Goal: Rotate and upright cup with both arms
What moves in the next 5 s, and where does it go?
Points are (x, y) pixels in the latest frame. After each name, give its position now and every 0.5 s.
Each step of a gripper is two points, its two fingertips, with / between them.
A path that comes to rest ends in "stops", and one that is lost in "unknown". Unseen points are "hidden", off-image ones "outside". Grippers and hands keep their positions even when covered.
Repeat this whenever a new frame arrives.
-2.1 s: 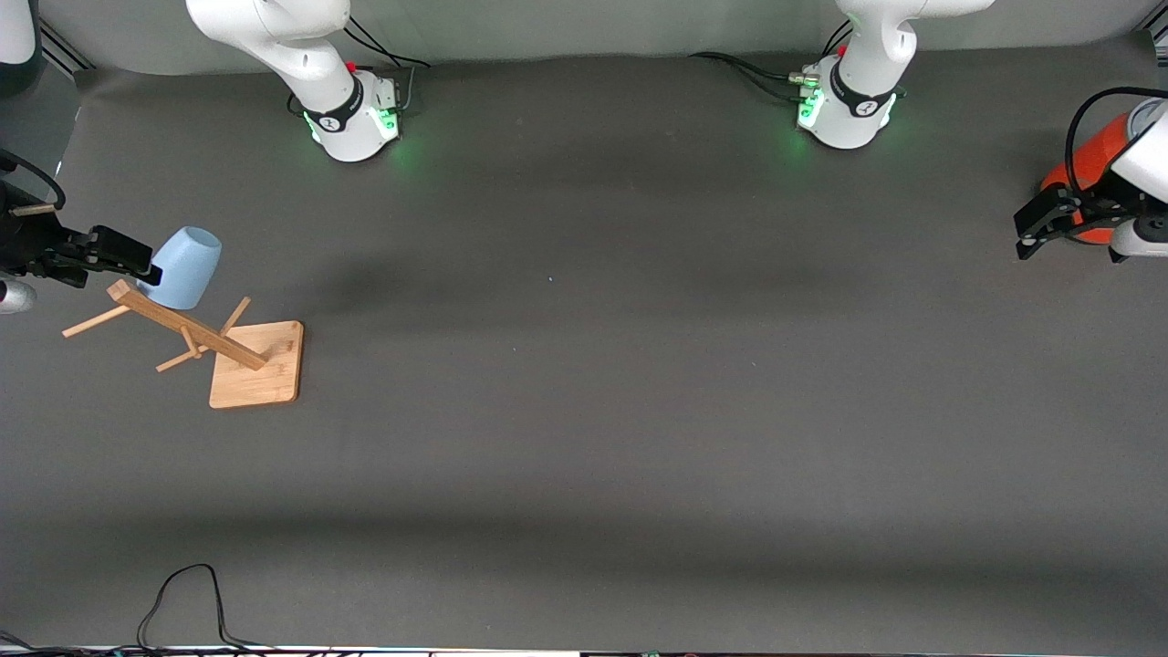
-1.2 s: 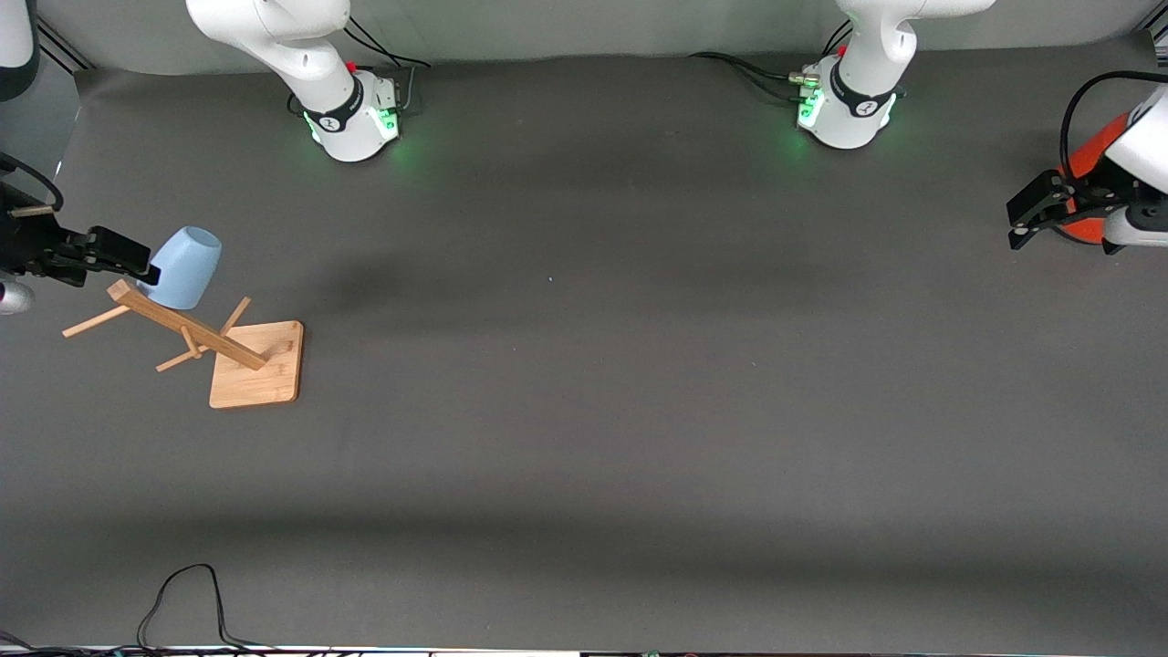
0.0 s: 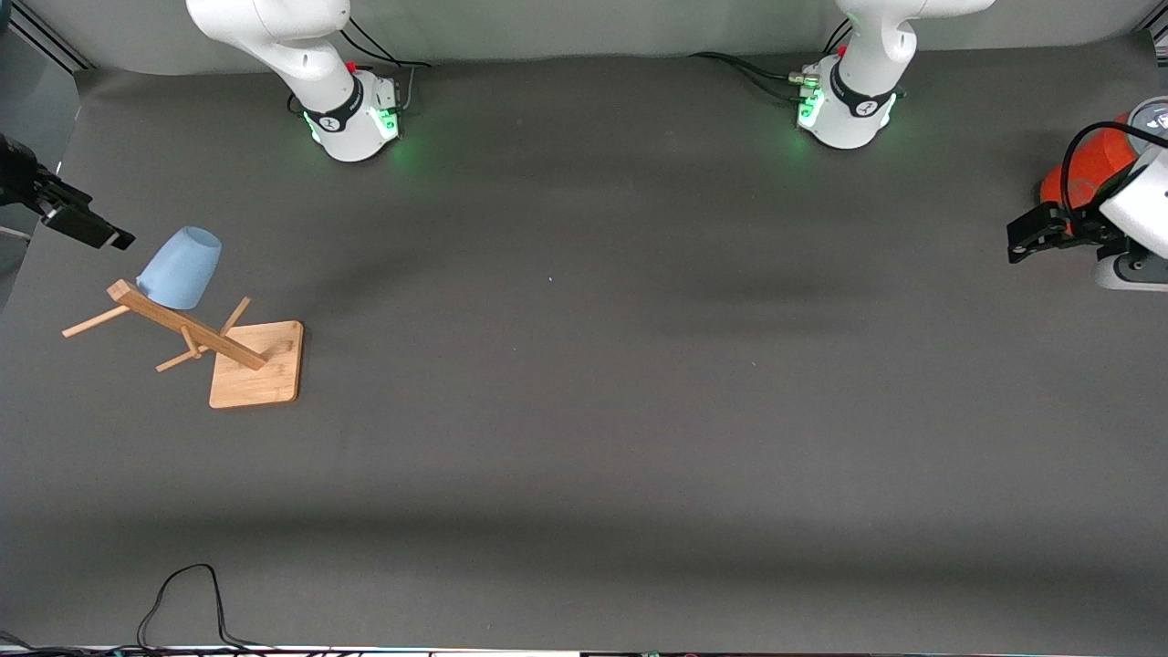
light blue cup: (181, 268) (181, 268) (181, 268) (181, 268) (174, 252) (179, 223) (253, 184) (402, 177) (543, 229) (598, 267) (633, 289)
robot's left gripper: (1015, 256)/(1097, 259) (1029, 255)/(1113, 257) (1073, 238)/(1158, 238) (1077, 243)/(1160, 242) (1078, 254)/(1155, 250) (1075, 269)/(1150, 264) (1060, 265)/(1136, 261) (1061, 262)/(1139, 257) (1053, 261)/(1131, 257) stops
robot's right gripper: (89, 206)/(128, 243) (130, 237)/(165, 273) (160, 256)/(193, 291) (172, 261)/(202, 293) (171, 260)/(199, 289) (162, 216)/(189, 246) (248, 174)/(273, 209) (394, 161)/(415, 204) (536, 215)/(549, 258) (587, 252)/(592, 293) (626, 276)/(627, 312)

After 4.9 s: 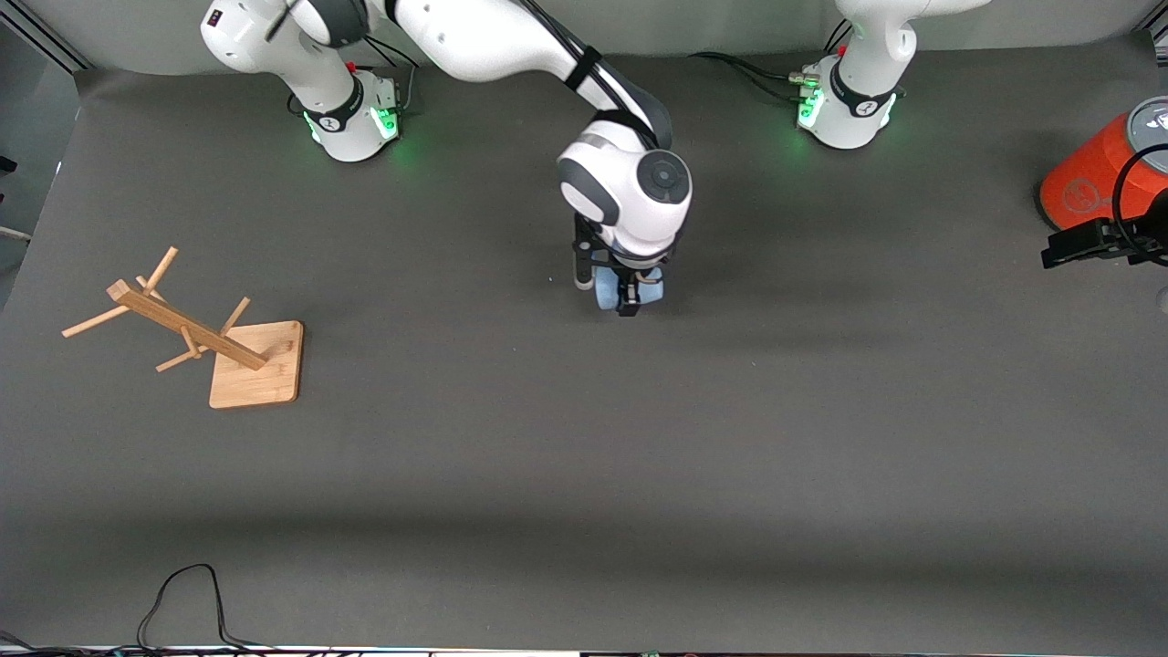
robot's left gripper: (1049, 260)/(1127, 256) (1046, 252)/(1124, 246) (1043, 244)/(1120, 237) (1042, 243)/(1120, 236) (1042, 243)/(1120, 236) (1042, 243)/(1119, 236) (1041, 243)/(1119, 236) (1026, 247)/(1103, 235) (868, 246)/(942, 231) (683, 277)/(746, 267) (619, 280)/(666, 277)
robot's right gripper: (619, 271)/(620, 308) (631, 280)/(633, 315) (631, 279)/(633, 320) (634, 281)/(636, 323) (630, 248)/(632, 295) (533, 205)/(548, 264) (374, 187)/(408, 246) (155, 198)/(205, 238) (63, 247)/(123, 261) (67, 294)/(135, 292) (83, 309)/(151, 305)

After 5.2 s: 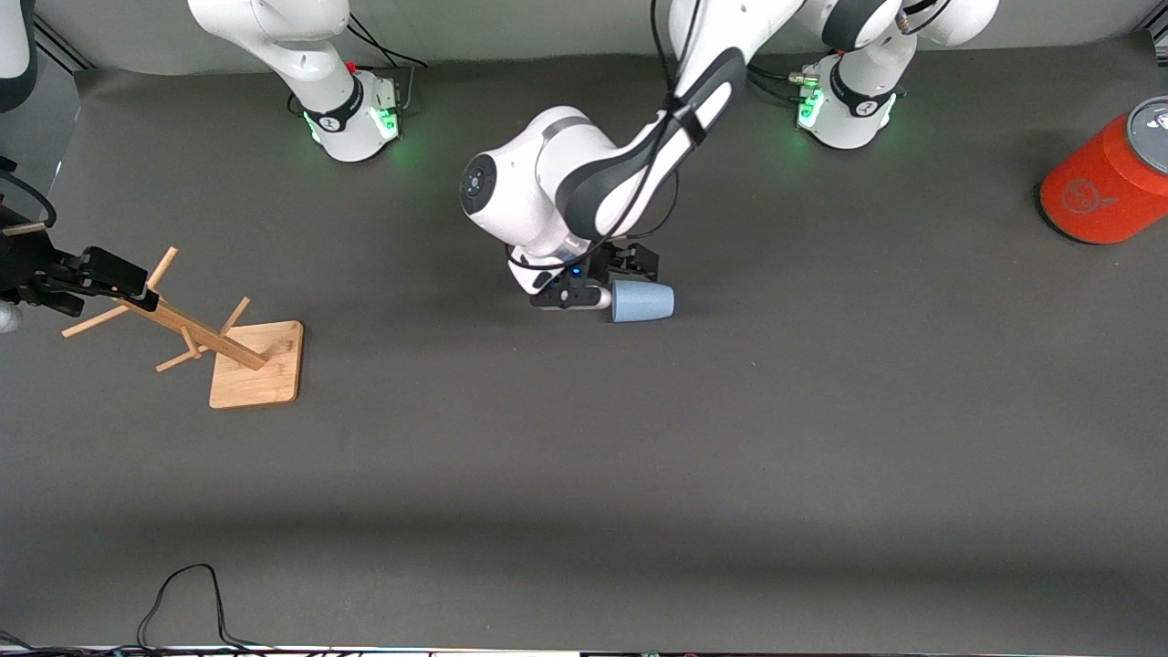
light blue cup: (642, 301) (642, 301) (642, 301) (646, 299) (654, 294) (756, 279) (908, 258) (971, 284) (968, 325) (894, 330) (792, 334)
robot's left gripper: (609, 278)/(654, 276) (602, 290)/(641, 290) (614, 302)/(646, 302) (633, 300)/(642, 300) (647, 297)/(651, 297) (732, 290)/(738, 290) (935, 257)/(944, 257) (1022, 279)/(1030, 278) (991, 330)/(998, 329) (937, 336)/(943, 335) (796, 326)/(801, 325)

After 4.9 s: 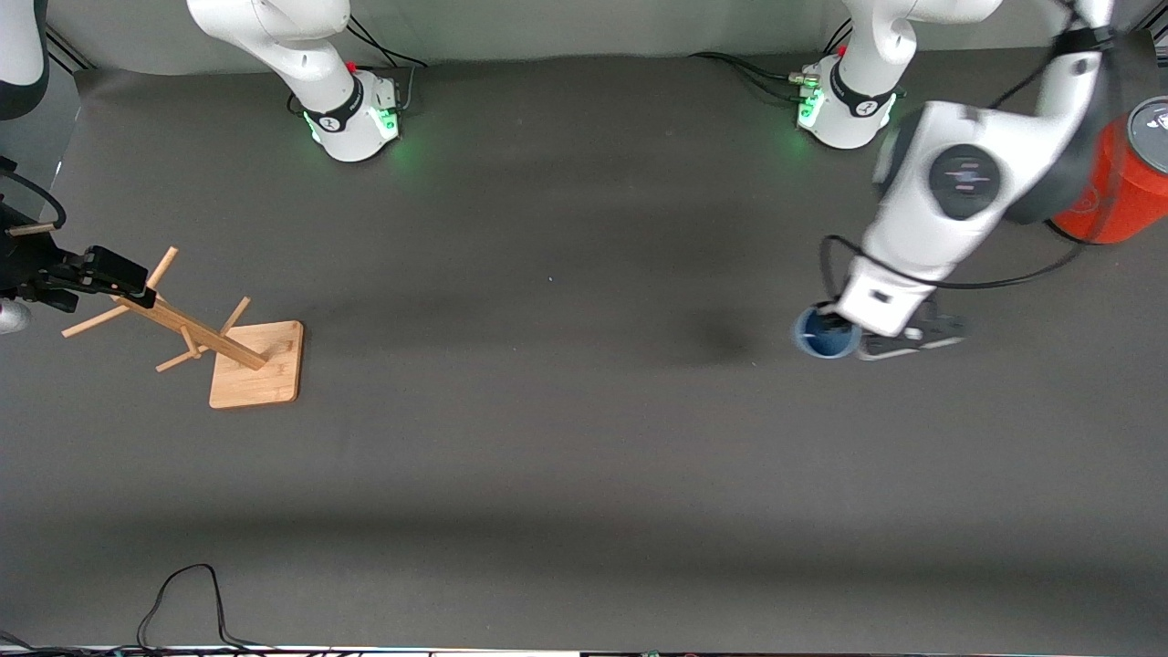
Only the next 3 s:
light blue cup: (827, 332) (700, 337) (656, 351) (653, 342) stops
robot's left gripper: (839, 328)/(845, 327) (715, 331)/(719, 329) (669, 343)/(673, 341) (664, 355)/(698, 337) (765, 352)/(819, 322) (932, 338)/(994, 313) (1000, 291)/(1072, 275)

